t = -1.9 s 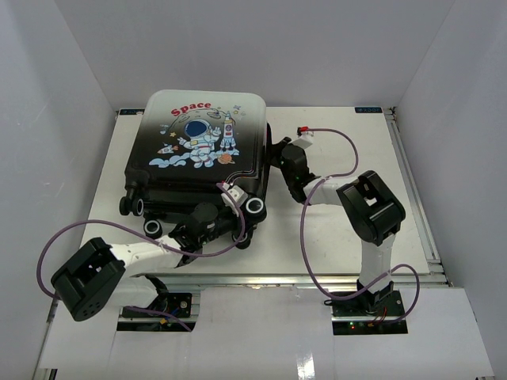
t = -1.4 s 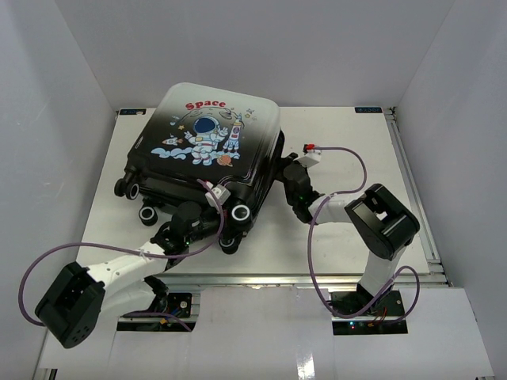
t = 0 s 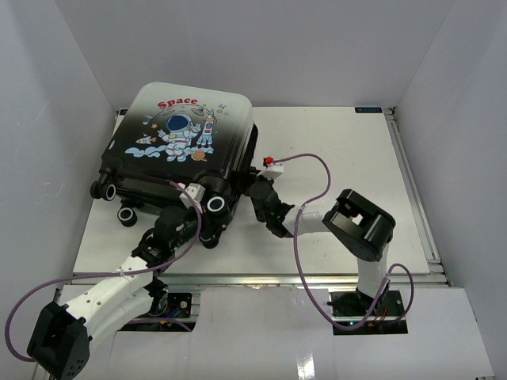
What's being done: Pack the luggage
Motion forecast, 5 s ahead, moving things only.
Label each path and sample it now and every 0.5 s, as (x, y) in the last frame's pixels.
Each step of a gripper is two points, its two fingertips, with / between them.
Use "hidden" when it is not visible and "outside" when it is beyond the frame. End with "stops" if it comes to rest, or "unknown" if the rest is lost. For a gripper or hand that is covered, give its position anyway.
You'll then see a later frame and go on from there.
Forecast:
black and white space-print suitcase: (179, 155) (171, 149) (170, 148) (170, 148) (170, 148) (167, 144) (164, 141) (163, 138) (165, 138) (167, 140) (169, 145)
robot's left gripper: (223, 215)/(223, 215) (212, 207)/(212, 207) (210, 206)/(210, 206) (210, 205)/(210, 205) (209, 205)/(209, 205) (201, 202)/(201, 202) (196, 196)/(196, 196) (204, 190)/(204, 190) (215, 189)/(215, 189) (215, 191)/(215, 191) (215, 198)/(215, 198)
robot's right gripper: (240, 173)/(250, 174) (241, 208)/(254, 187) (234, 201)/(237, 177) (219, 205)/(214, 183) (212, 207)/(205, 186) (199, 190)/(195, 178) (178, 180)/(177, 165) (181, 177)/(182, 159) (190, 175)/(194, 158) (193, 176)/(201, 159) (203, 198)/(217, 173)

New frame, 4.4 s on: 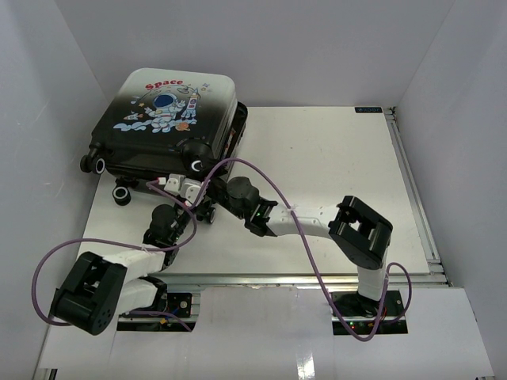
black and white space-print suitcase: (167, 139) (169, 145) (169, 145) (169, 145) (169, 145) (169, 145) (176, 147) (205, 148) (243, 142) (247, 134) (241, 131)
robot's left gripper: (216, 189)/(216, 189) (215, 198)/(215, 198) (215, 198)/(215, 198) (215, 199)/(215, 199) (216, 199)/(216, 199) (216, 199)/(216, 199) (217, 198)/(217, 198) (232, 215)/(232, 215) (234, 208)/(234, 208) (193, 180)/(193, 180) (195, 182)/(195, 182)
robot's right gripper: (193, 174)/(199, 157) (199, 195)/(213, 170) (210, 209)/(223, 182) (259, 134)/(283, 127) (249, 121)/(266, 123) (242, 125)/(255, 129) (248, 127)/(251, 129) (280, 147)/(284, 149) (310, 164)/(315, 168) (247, 191)/(247, 191) (251, 157)/(271, 148)

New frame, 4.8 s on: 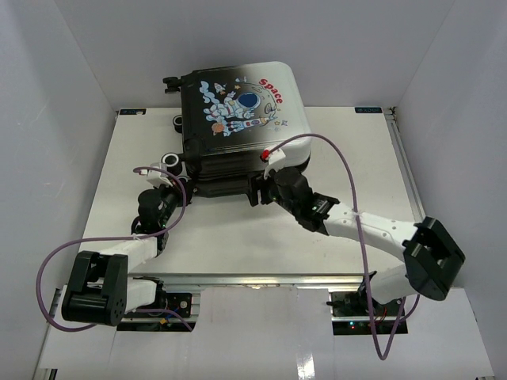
black and white space-print suitcase: (241, 131) (241, 131) (241, 131) (241, 131) (247, 131) (249, 130) (251, 129) (246, 129) (234, 132) (216, 137) (206, 139)
robot's left gripper: (194, 182)/(194, 182) (195, 182)/(195, 182) (195, 182)/(195, 182) (196, 182)/(196, 182) (197, 179)/(197, 179) (195, 170)/(195, 170) (200, 167)/(200, 167) (197, 178)/(197, 178) (199, 176)/(199, 176) (221, 194)/(221, 194) (258, 193)/(258, 193)
robot's right gripper: (244, 187)/(262, 179) (331, 121)/(350, 126) (306, 131)/(318, 135) (297, 133)/(306, 136) (301, 140)/(304, 140) (306, 145)/(309, 146) (308, 144)/(310, 145) (298, 145)/(300, 147) (299, 144)/(301, 145) (281, 148)/(284, 148) (273, 149)/(276, 150)

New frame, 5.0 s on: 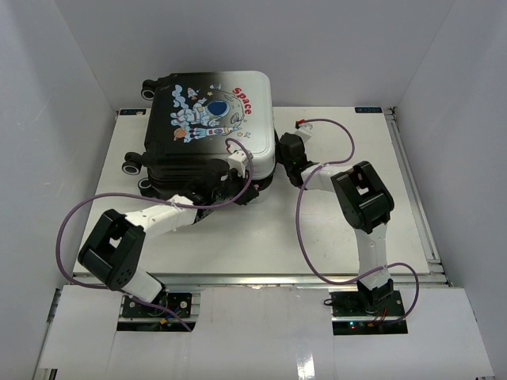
black and white space-print suitcase: (206, 139) (203, 140) (198, 143) (184, 148) (182, 146) (180, 143) (177, 141) (176, 141) (185, 142) (197, 140) (195, 138)
robot's left gripper: (259, 193)/(259, 193) (263, 194)/(263, 194) (249, 204)/(249, 204) (222, 211)/(222, 211) (218, 208)/(218, 208) (219, 206)/(219, 206) (213, 202)/(213, 202) (230, 198)/(230, 198) (243, 195)/(243, 195) (257, 193)/(257, 193) (213, 194)/(213, 194)
robot's right gripper: (273, 149)/(276, 150) (271, 151)/(274, 153) (264, 162)/(267, 164) (244, 182)/(254, 184) (244, 175)/(255, 177) (251, 158)/(261, 161) (245, 151)/(251, 153) (247, 151)/(249, 152) (254, 156)/(256, 157) (274, 160)/(277, 162) (235, 185)/(239, 186)

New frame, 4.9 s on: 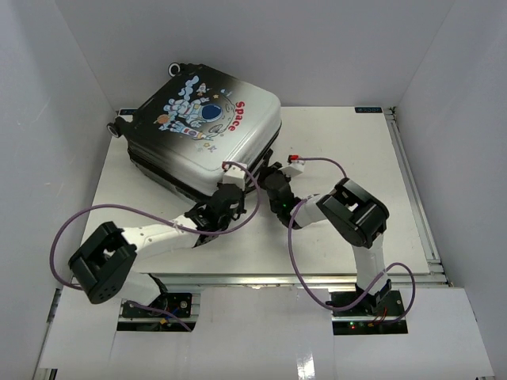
black and white space-print suitcase: (200, 136) (184, 141) (174, 144) (170, 145) (165, 146) (163, 145) (164, 146) (162, 146) (162, 146) (160, 146) (151, 149)
robot's left gripper: (240, 190)/(240, 190) (206, 197)/(206, 197) (214, 192)/(214, 192) (210, 191)/(210, 191) (193, 196)/(193, 196) (201, 196)/(201, 196) (227, 188)/(227, 188) (242, 179)/(242, 179) (245, 171)/(245, 171) (243, 170)/(243, 170) (231, 172)/(231, 172)
robot's right gripper: (261, 169)/(263, 170) (215, 198)/(220, 199) (213, 200)/(225, 200) (251, 198)/(251, 198) (265, 138)/(265, 138) (224, 154)/(224, 154) (225, 155)/(225, 155) (223, 155)/(223, 155) (223, 154)/(223, 154) (223, 155)/(223, 155) (215, 162)/(215, 162)

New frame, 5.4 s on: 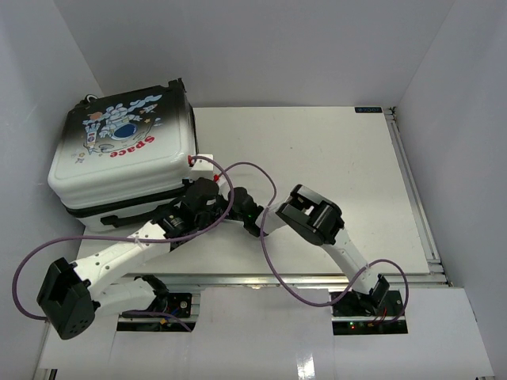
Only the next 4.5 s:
black and white space-print suitcase: (127, 158) (131, 162) (132, 162) (134, 158) (134, 156) (133, 153) (133, 149) (134, 146) (135, 144) (132, 149)
robot's left gripper: (201, 182)/(201, 182) (202, 197)/(202, 197) (207, 199)/(207, 199) (212, 187)/(212, 187) (213, 177)/(213, 177) (214, 168)/(214, 168) (213, 159)/(213, 159) (215, 153)/(215, 153) (215, 145)/(215, 145) (213, 150)/(227, 149)
robot's right gripper: (194, 215)/(194, 215) (217, 185)/(218, 184) (202, 163)/(204, 162) (202, 168)/(204, 167) (201, 167)/(201, 166) (202, 167)/(202, 167) (203, 167)/(203, 167) (205, 166)/(205, 166) (207, 165)/(207, 165) (211, 180)/(213, 180)

